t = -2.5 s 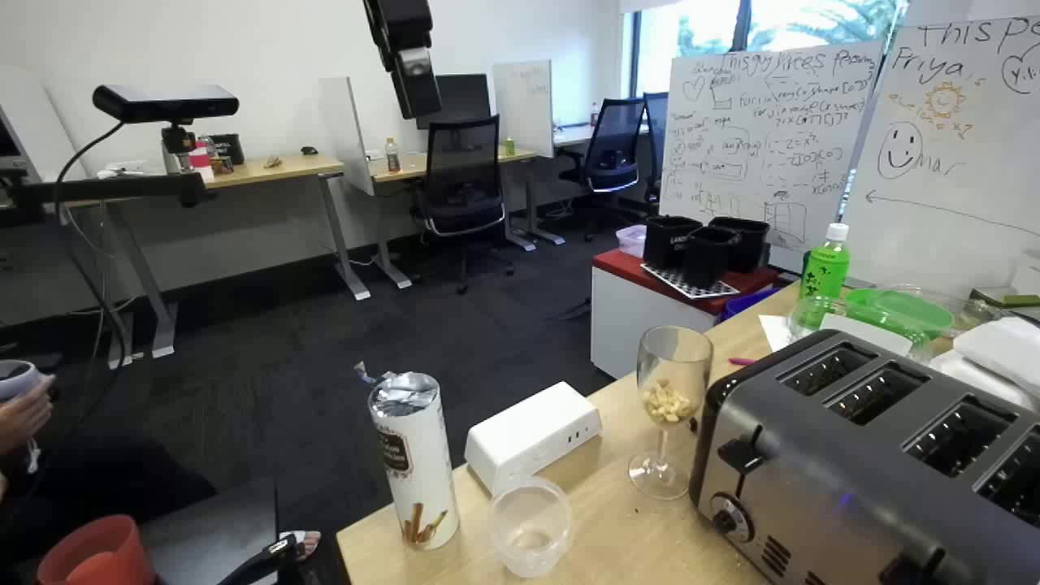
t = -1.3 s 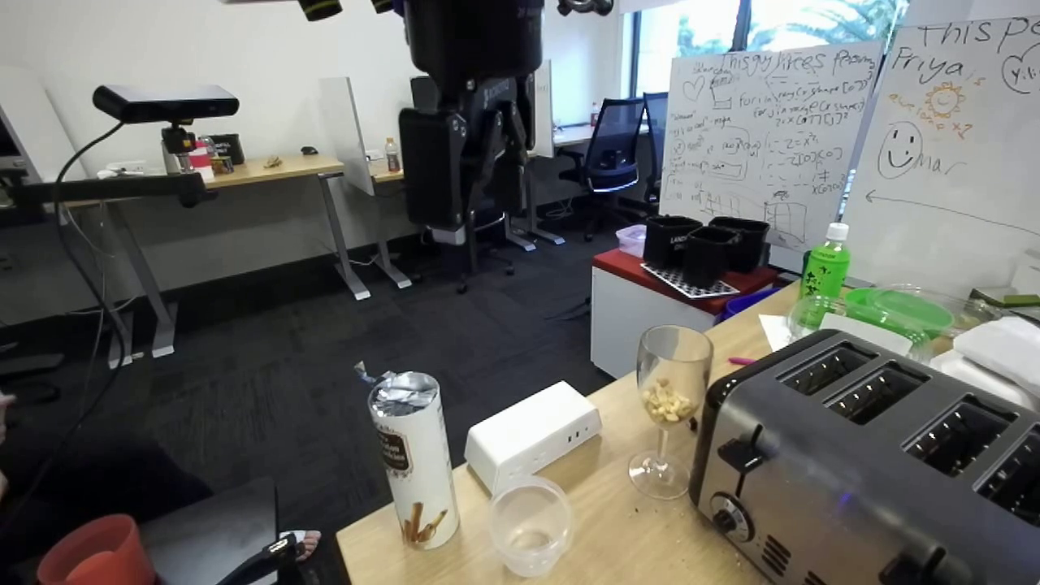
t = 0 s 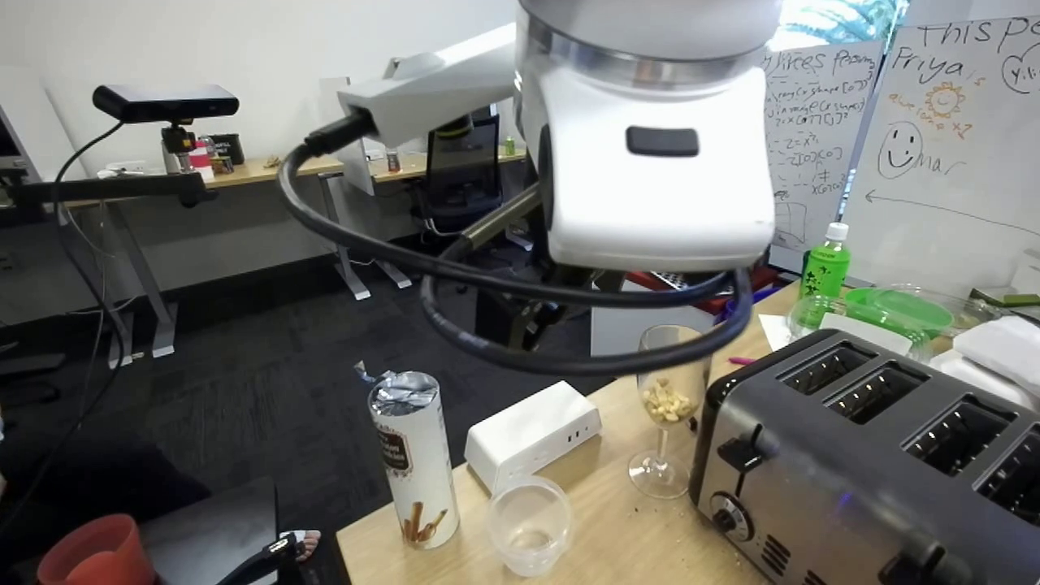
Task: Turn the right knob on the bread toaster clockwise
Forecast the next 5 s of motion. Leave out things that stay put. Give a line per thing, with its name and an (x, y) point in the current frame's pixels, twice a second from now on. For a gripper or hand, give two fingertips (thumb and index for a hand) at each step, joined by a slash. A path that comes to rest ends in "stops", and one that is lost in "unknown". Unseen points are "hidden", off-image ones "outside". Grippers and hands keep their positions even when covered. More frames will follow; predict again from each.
black robot gripper: (497, 338)/(562, 312) (517, 360)/(579, 335) (572, 397)/(637, 370) (617, 360)/(682, 357) (657, 332)/(721, 348) (676, 334)/(731, 354) (680, 350)/(727, 371) (697, 370)/(740, 393) (715, 418)/(752, 448) (714, 471)/(753, 503) (713, 505)/(752, 544)
human hand: outside outside (13, 487)/(31, 478) (9, 474)/(26, 482) (6, 467)/(21, 486) (5, 460)/(18, 485) (6, 441)/(22, 476) (5, 463)/(18, 486) (5, 476)/(17, 487) (5, 483)/(19, 484) (8, 469)/(22, 481)

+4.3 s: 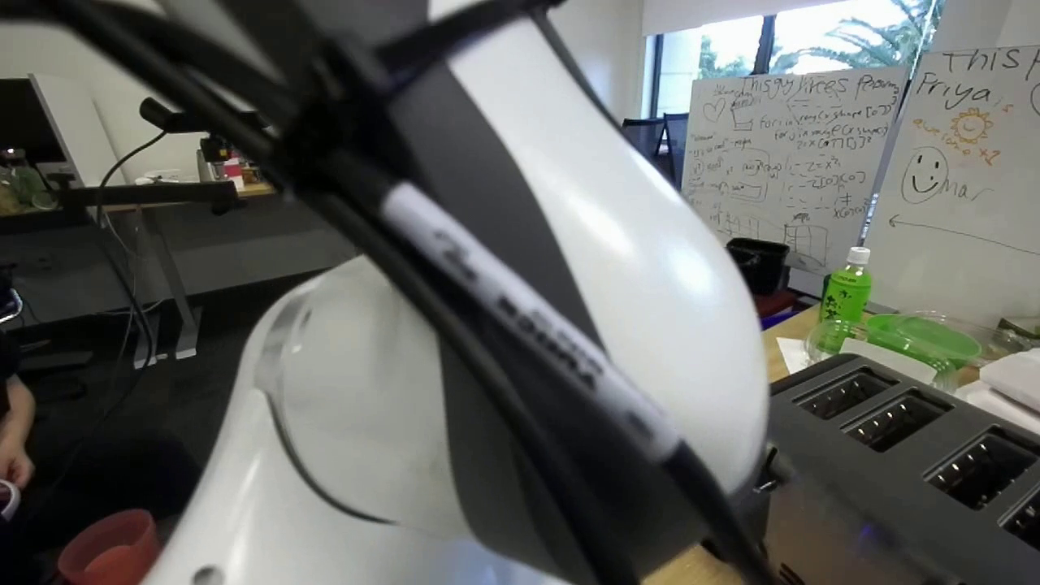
black robot gripper: (715, 455)/(754, 484) (712, 501)/(751, 538) (715, 514)/(754, 556) outside outside outside outside outside outside outside outside
human hand: (5, 484)/(19, 484) (7, 478)/(20, 484) (10, 452)/(26, 476) outside (23, 486)/(32, 507) (7, 478)/(20, 483) stops

